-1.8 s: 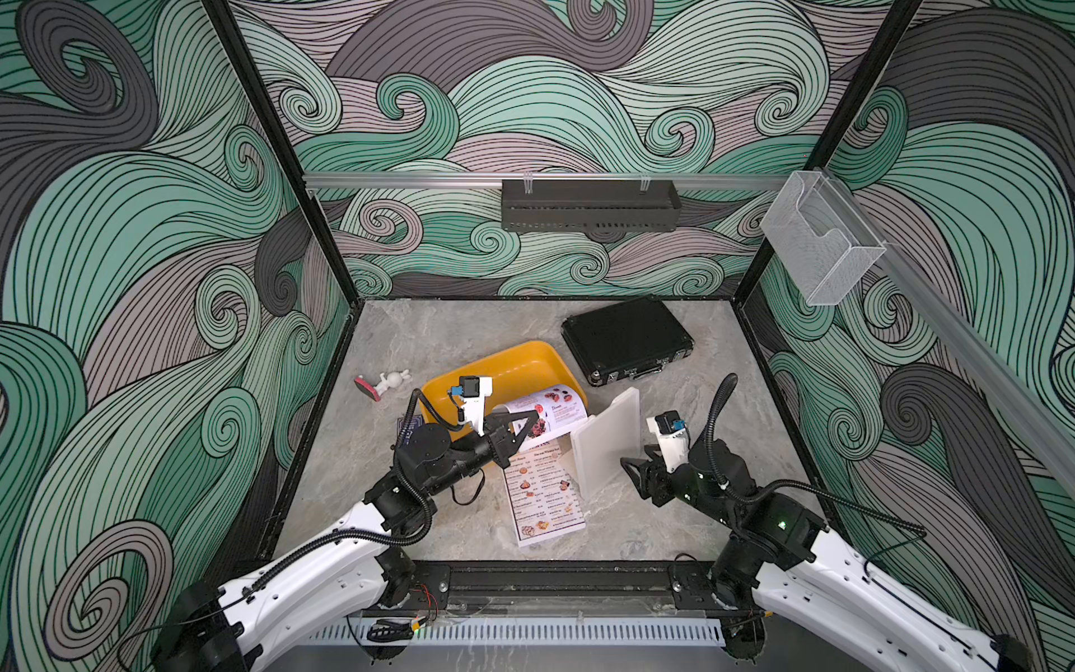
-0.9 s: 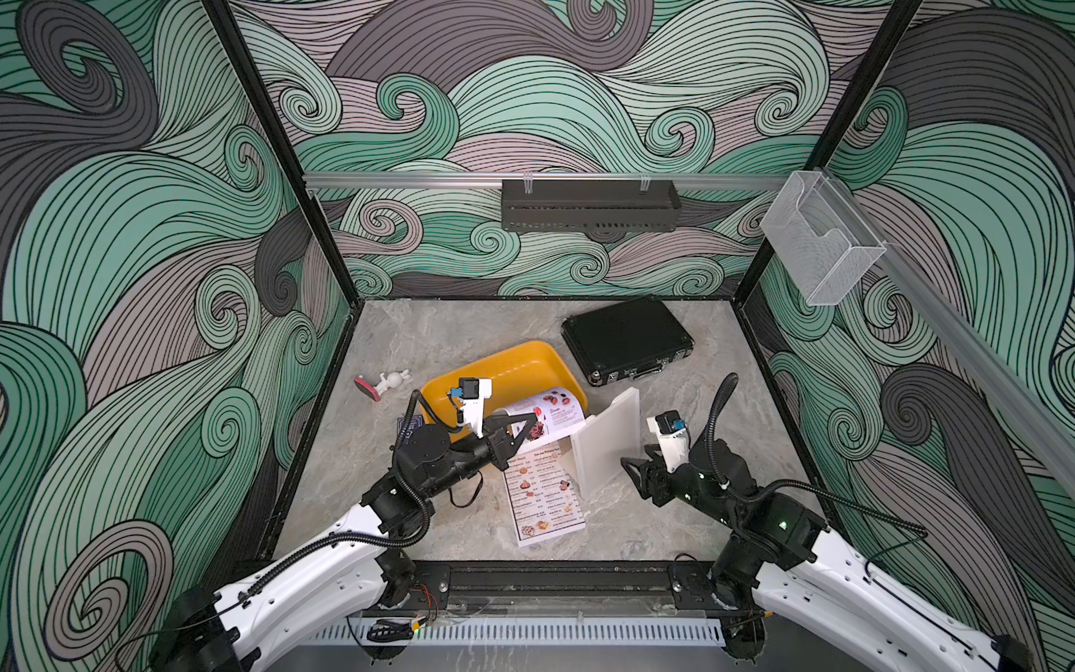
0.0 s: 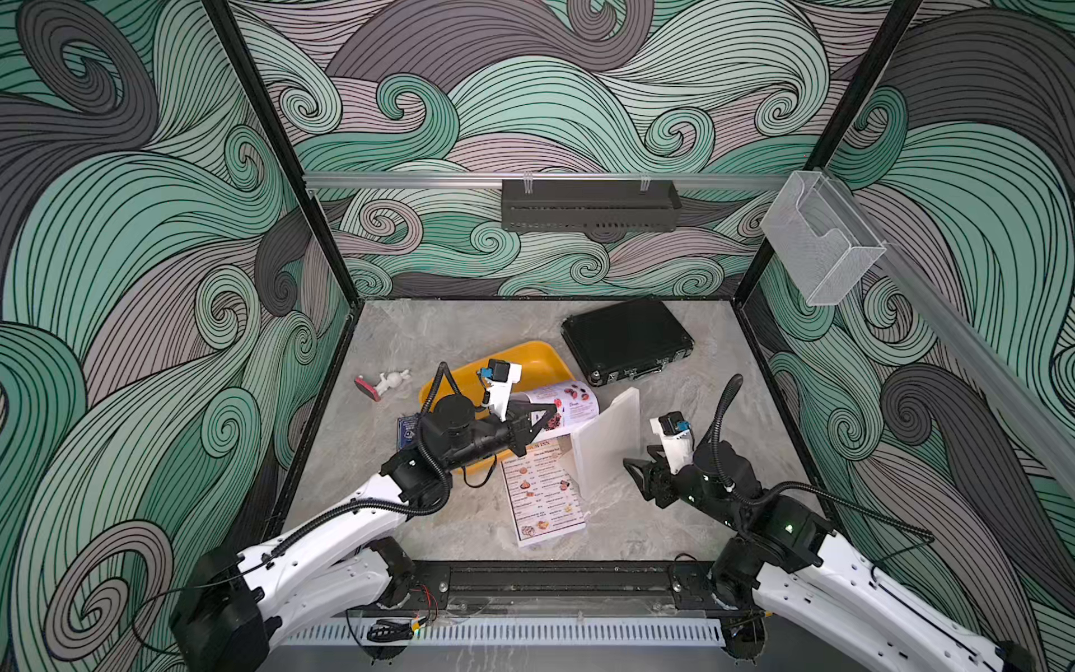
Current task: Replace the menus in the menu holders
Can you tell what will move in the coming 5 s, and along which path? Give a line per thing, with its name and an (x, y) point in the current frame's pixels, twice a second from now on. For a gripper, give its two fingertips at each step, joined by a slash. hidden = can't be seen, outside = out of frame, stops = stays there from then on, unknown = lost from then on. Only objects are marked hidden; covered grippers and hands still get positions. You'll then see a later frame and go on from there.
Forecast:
pink menu sheet: (559, 408) (575, 402) (588, 399) (596, 396) stops
robot's left gripper: (555, 409)/(556, 409) (570, 404)/(571, 405) (586, 403)/(587, 404) (592, 396)/(593, 397) (596, 401)/(597, 401) (590, 403)/(599, 408) (566, 410)/(589, 423) (542, 438)/(565, 425) (551, 430)/(559, 396) (575, 402)/(575, 384) (579, 392)/(579, 391)

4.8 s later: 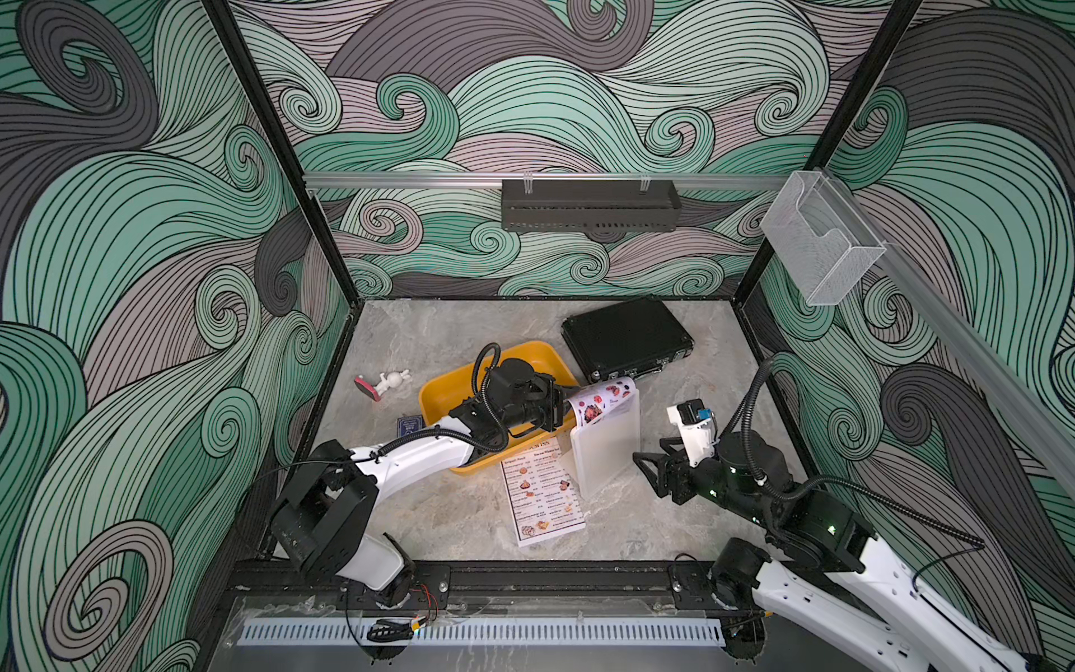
robot's left gripper: (579, 394)/(579, 389) (579, 392)/(579, 390) (576, 391)/(576, 390) (577, 385)/(578, 384) (580, 377)/(581, 377) (584, 377)/(585, 378) (589, 368)/(590, 368) (592, 396)/(593, 396) (592, 393)/(603, 400) (593, 397)/(600, 402) (595, 402)/(600, 406)
robot's right gripper: (633, 457)/(659, 443) (633, 457)/(659, 443) (637, 455)/(664, 440) (638, 454)/(666, 439) (639, 453)/(667, 439) (640, 453)/(668, 438) (641, 452)/(670, 437) (641, 447)/(671, 432) (639, 446)/(669, 432) (635, 382)/(658, 378) (585, 361)/(603, 357)

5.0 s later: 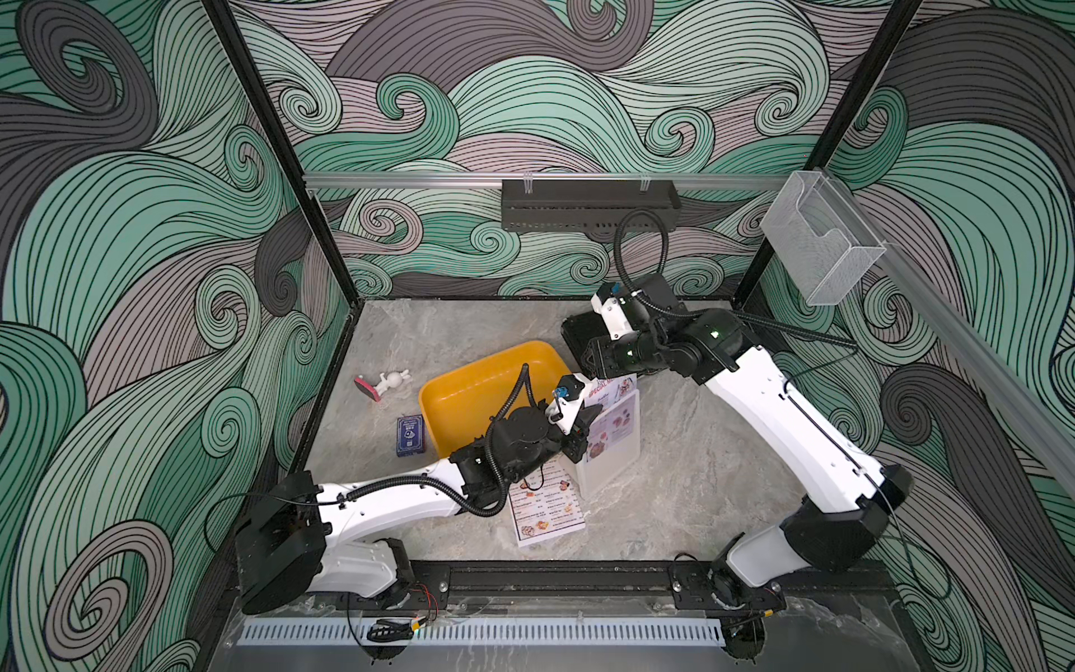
pink menu sheet: (608, 413) (608, 428) (608, 436) (612, 442) (615, 448) (613, 441) (622, 431) stops
clear menu holder: (606, 445) (606, 445) (607, 445) (610, 447) (615, 451) (612, 444) (621, 435) (630, 428) stops
robot's left gripper: (595, 402)/(600, 406) (592, 400)/(604, 411) (562, 413)/(580, 430) (556, 425)/(577, 440) (556, 429)/(577, 444) (569, 439)/(584, 451) (588, 431)/(591, 435) (597, 415)/(599, 419) (586, 411)/(595, 435) (419, 374)/(466, 377) (377, 412)/(419, 403)
robot's right gripper: (585, 361)/(603, 357) (594, 388)/(613, 383) (592, 386)/(609, 382) (592, 402)/(605, 399) (594, 410)/(612, 406) (643, 391)/(668, 389) (657, 416)/(683, 414) (663, 414)/(688, 413) (672, 411)/(700, 410) (699, 402)/(739, 414) (671, 392)/(709, 396)

